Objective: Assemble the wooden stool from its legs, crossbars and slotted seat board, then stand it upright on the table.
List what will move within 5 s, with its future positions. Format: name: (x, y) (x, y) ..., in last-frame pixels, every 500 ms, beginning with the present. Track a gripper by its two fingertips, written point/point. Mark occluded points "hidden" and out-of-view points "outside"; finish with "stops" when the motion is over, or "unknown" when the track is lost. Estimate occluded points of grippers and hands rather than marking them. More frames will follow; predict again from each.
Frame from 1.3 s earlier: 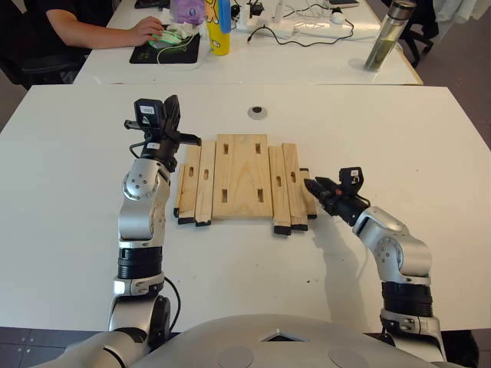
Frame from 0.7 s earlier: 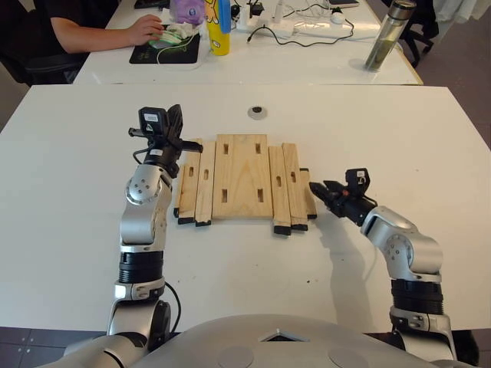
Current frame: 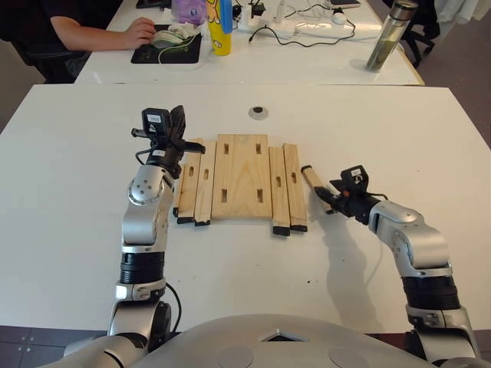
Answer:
short wooden crossbar: (318, 189) (323, 181) (329, 174) (335, 166) (317, 127) (302, 120) (290, 134) (277, 147) (268, 138) (245, 140) (212, 149)
left gripper: (176, 107)/(182, 106) (183, 106)/(189, 105) (189, 105)/(197, 104) (196, 103)/(205, 103) (232, 89)/(238, 89) (249, 91)/(255, 93) (252, 104)/(261, 108) (255, 117)/(267, 123) (245, 109)/(258, 116) (222, 113)/(234, 119) (190, 123)/(202, 129)
right gripper: (315, 188)/(330, 181) (319, 181)/(334, 175) (324, 175)/(338, 169) (328, 168)/(341, 163) (309, 129)/(323, 123) (292, 121)/(307, 113) (279, 135)/(292, 124) (265, 148)/(277, 135) (268, 156)/(280, 139) (281, 161)/(295, 145) (300, 164)/(316, 153)

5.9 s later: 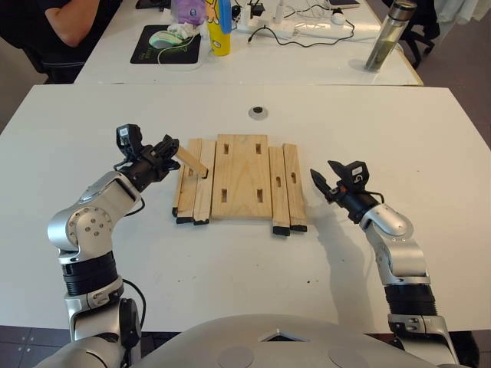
short wooden crossbar: (188, 159) (191, 159) (194, 157) (194, 156) (196, 154) (198, 153) (202, 152) (202, 152) (199, 152) (203, 151) (204, 150)
short wooden crossbar: (180, 190) (180, 190) (178, 190) (174, 190) (171, 189) stops
left gripper: (167, 136)/(179, 141) (175, 136)/(185, 141) (181, 134)/(190, 139) (183, 131)/(191, 136) (192, 131)/(201, 138) (201, 131)/(211, 140) (202, 51)/(211, 54) (207, 57)/(214, 58) (206, 100)/(211, 101) (205, 109)/(210, 110) (194, 89)/(199, 90)
right gripper: (310, 169)/(328, 161) (300, 172)/(316, 162) (294, 174)/(311, 164) (292, 176)/(310, 166) (292, 177)/(309, 168) (292, 178)/(308, 169) (288, 176)/(305, 169) (285, 170)/(300, 161) (280, 171)/(295, 162) stops

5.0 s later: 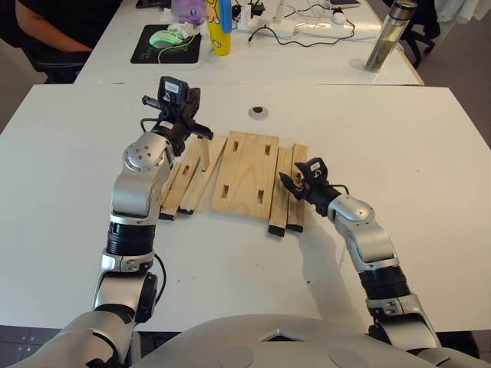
left gripper: (194, 89)/(199, 90) (196, 134)/(207, 141) (197, 171)/(213, 183) (195, 174)/(213, 187) (193, 178)/(213, 190) (192, 181)/(213, 193) (192, 183)/(215, 196) (193, 184)/(217, 198) (194, 186)/(217, 200) (190, 185)/(211, 196) (195, 188)/(215, 199)
right gripper: (279, 173)/(295, 163) (289, 173)/(306, 163) (297, 172)/(314, 164) (295, 172)/(312, 164) (293, 172)/(310, 163) (291, 172)/(308, 164) (290, 174)/(307, 166) (289, 176)/(306, 168) stops

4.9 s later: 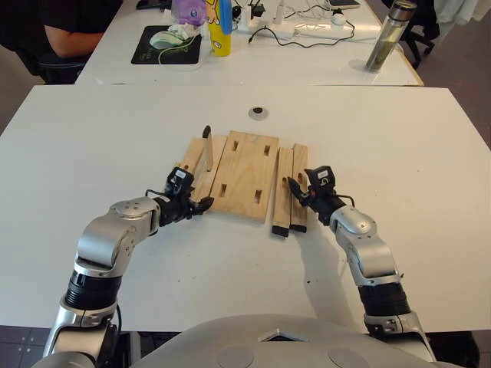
short wooden crossbar: (208, 149) (213, 149) (213, 149) (212, 149) (209, 148) (205, 148) (207, 147) (209, 103) (221, 81) (238, 93) (247, 104)
slotted wooden leg: (209, 175) (212, 176) (212, 176) (212, 176) (210, 175) (206, 174) (209, 173) (223, 134) (246, 123) (265, 143) (271, 155)
left gripper: (193, 187)/(213, 199) (197, 187)/(218, 199) (190, 181)/(211, 189) (194, 190)/(214, 199) (193, 191)/(212, 201) (191, 188)/(208, 196) (194, 183)/(210, 188) (202, 149)/(220, 156) (214, 136)/(229, 149) (224, 150)/(233, 169) (230, 158)/(236, 179)
right gripper: (288, 177)/(305, 169) (288, 178)/(304, 170) (287, 178)/(304, 170) (287, 178)/(304, 170) (285, 178)/(303, 170) (284, 178)/(301, 169) (285, 175)/(302, 167) (285, 153)/(307, 144) (299, 135)/(314, 122) (312, 138)/(313, 117) (306, 146)/(302, 127)

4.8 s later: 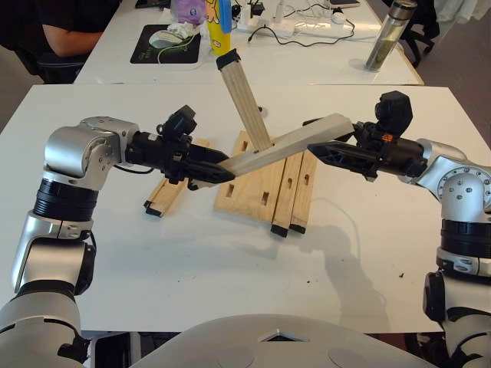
short wooden crossbar: (245, 101) (250, 106) (261, 112) (279, 120) (298, 134) (291, 144) (282, 152) (262, 158) (249, 162) (244, 158) (239, 159)
slotted wooden leg: (269, 153) (274, 156) (283, 156) (304, 157) (330, 164) (326, 168) (319, 170) (303, 170) (292, 168) (286, 163) (282, 164)
slotted wooden seat board: (254, 176) (254, 176) (254, 176) (254, 176) (254, 176) (254, 176) (252, 176) (247, 176) (243, 176) stops
left gripper: (228, 156)/(235, 177) (230, 155)/(236, 176) (221, 123)/(226, 138) (217, 122)/(225, 137) (232, 169)/(247, 190) (245, 186)/(254, 197) (248, 196)/(252, 198) (246, 194)/(249, 196) stops
right gripper: (308, 147)/(303, 123) (305, 145)/(302, 131) (308, 146)/(308, 134) (324, 148)/(326, 137) (348, 156)/(349, 141) (341, 162)/(342, 146) (331, 166)/(332, 148) (308, 169)/(311, 149) (292, 167)/(294, 146) (283, 158)/(285, 138) (275, 159)/(278, 139)

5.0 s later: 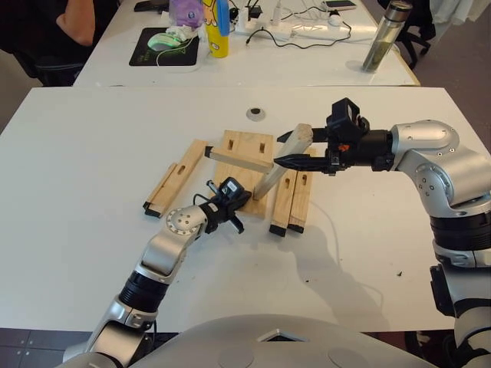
left gripper: (249, 192)/(252, 194) (249, 192)/(252, 194) (248, 193)/(251, 195) (249, 193)/(253, 195) (250, 192)/(253, 195) (250, 192)/(253, 194) (250, 192)/(253, 194) (250, 191)/(253, 193) (250, 190)/(253, 193) (208, 184)/(211, 186) (202, 191)/(205, 193)
right gripper: (274, 160)/(277, 140) (269, 158)/(273, 137) (269, 160)/(273, 140) (269, 167)/(275, 144) (320, 68)/(329, 58) (317, 34)/(325, 33) (255, 91)/(259, 88) outside (327, 0)/(338, 0) (331, 126)/(336, 125) (314, 183)/(318, 181)

